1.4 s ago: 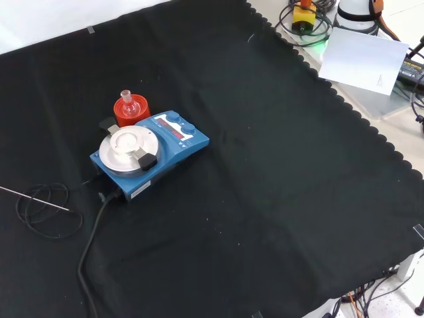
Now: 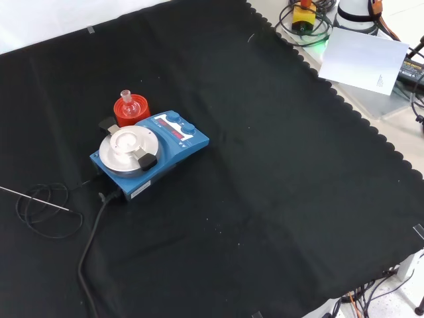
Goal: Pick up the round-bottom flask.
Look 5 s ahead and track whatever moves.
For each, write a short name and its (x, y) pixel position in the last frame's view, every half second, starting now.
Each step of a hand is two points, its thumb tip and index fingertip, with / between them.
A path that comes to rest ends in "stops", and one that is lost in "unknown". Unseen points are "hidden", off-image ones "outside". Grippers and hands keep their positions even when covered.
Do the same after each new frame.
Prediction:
white five-fingered robot hand: outside outside (179, 18)/(141, 8) (170, 40)/(134, 29) (162, 51)/(125, 40) (152, 81)/(120, 72) (144, 91)/(113, 83) (140, 96)/(110, 88) (139, 98)/(109, 91) (138, 100)/(109, 93) (136, 98)/(114, 92)

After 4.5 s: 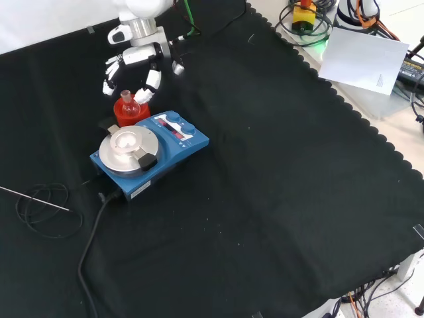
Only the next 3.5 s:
white five-fingered robot hand: (138, 100)/(109, 93) (136, 98)/(114, 92) (136, 99)/(117, 93) (136, 100)/(121, 94) (136, 100)/(121, 95) (134, 101)/(121, 95) (132, 101)/(120, 94) (132, 99)/(120, 91)

